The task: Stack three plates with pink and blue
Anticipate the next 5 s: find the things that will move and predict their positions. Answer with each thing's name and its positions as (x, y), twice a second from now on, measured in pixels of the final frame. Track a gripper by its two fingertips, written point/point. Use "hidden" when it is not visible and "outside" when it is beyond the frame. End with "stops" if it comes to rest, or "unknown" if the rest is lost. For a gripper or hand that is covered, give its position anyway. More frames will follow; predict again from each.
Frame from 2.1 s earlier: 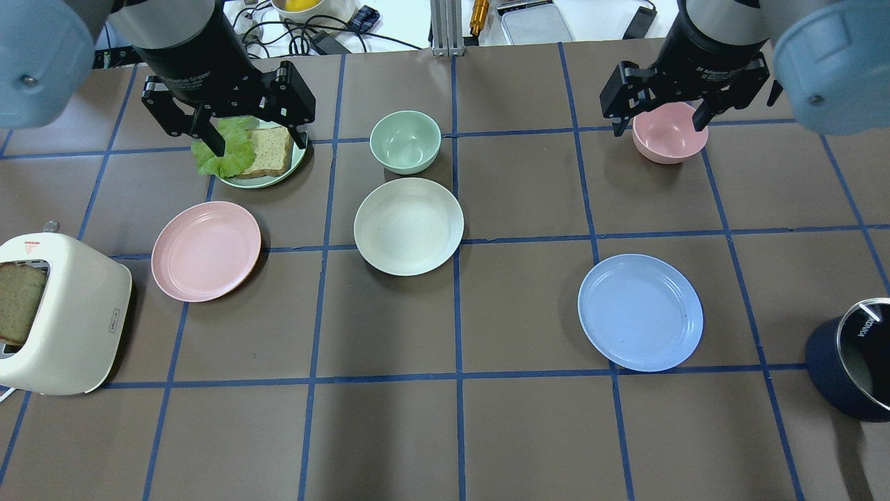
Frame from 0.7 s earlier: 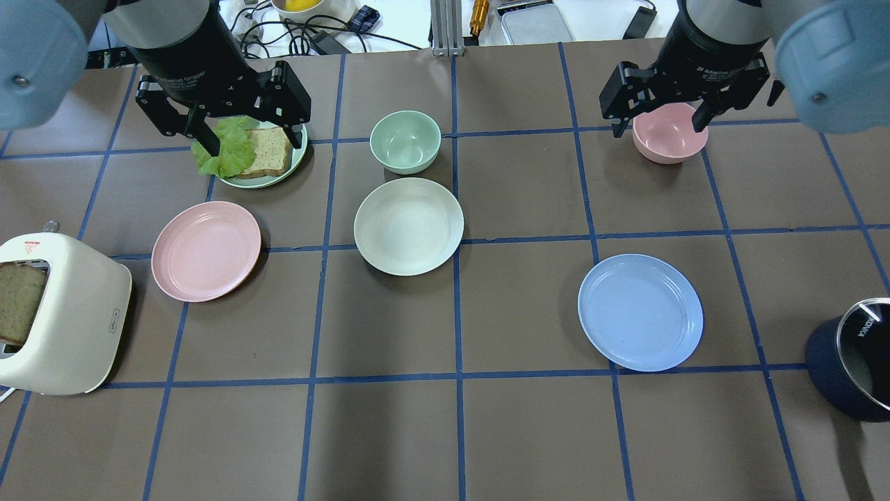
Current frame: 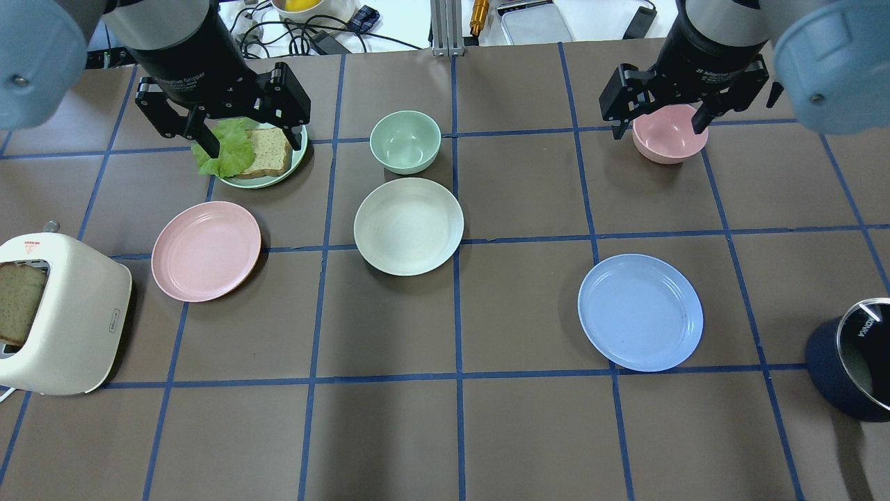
pink plate: (206, 250) (206, 250) (206, 250) (206, 250) (206, 250) (206, 250) (206, 249) (209, 248) (236, 239) (283, 229) (340, 222)
robot's left gripper: (221, 152)/(296, 145) (220, 155)/(294, 147) (221, 158)/(293, 150) (238, 173)/(300, 167) (241, 204)/(294, 205) (242, 233)/(287, 234) (251, 245)/(276, 246) (263, 249)/(265, 249) (281, 237)/(284, 237) (337, 205)/(339, 205) (408, 185)/(410, 186)
robot's right gripper: (619, 132)/(692, 128) (619, 131)/(692, 127) (619, 131)/(692, 127) (618, 132)/(692, 128) (618, 133)/(691, 129) (618, 134)/(691, 129) (619, 135)/(693, 130) (626, 134)/(700, 128) (630, 136)/(704, 132) (679, 148)/(750, 146) (709, 210)/(774, 211)

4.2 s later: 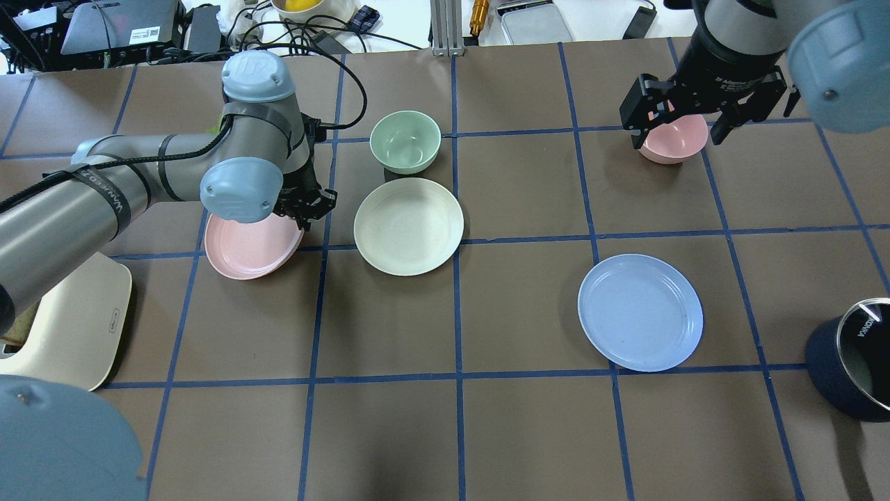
pink plate: (254, 232) (311, 225) (367, 218) (402, 219) (407, 227) stops
blue plate: (640, 312) (640, 312) (640, 312) (640, 312) (640, 312) (640, 312) (639, 311) (639, 307) (632, 288) (580, 244) (493, 202)
robot's left gripper: (305, 225)/(307, 225) (373, 190)/(375, 190) (433, 195)/(436, 195) (452, 224)/(454, 225) (427, 209)/(461, 216) (355, 170)/(411, 176) (264, 159)/(327, 161) (241, 153)/(313, 151) (237, 163)/(308, 164) (233, 159)/(306, 157) (232, 158)/(304, 156)
robot's right gripper: (640, 142)/(713, 139) (708, 174)/(777, 174) (702, 234)/(766, 235) (695, 270)/(755, 272) (694, 299)/(750, 304) (679, 290)/(728, 296) (678, 299)/(717, 304) (692, 307)/(696, 308) (693, 290)/(696, 290) (640, 246)/(643, 246) (549, 209)/(552, 210)

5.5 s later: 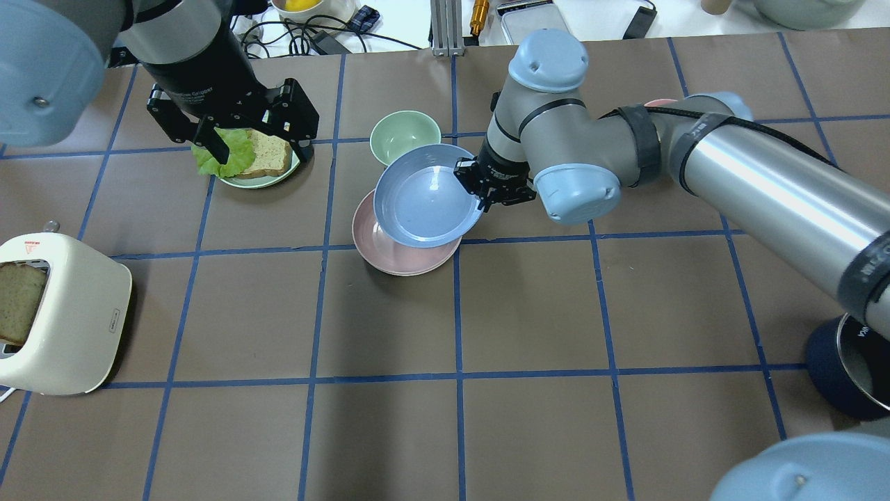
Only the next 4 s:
blue plate: (430, 196) (414, 202) (408, 215) (406, 223) stops
robot's right gripper: (485, 204)/(487, 205) (468, 211)/(470, 212) (461, 215)/(470, 218) (495, 167)/(543, 172) (572, 114)/(632, 110) (633, 103)/(702, 95) (647, 116)/(720, 107) (646, 133)/(719, 126) (647, 135)/(721, 128)

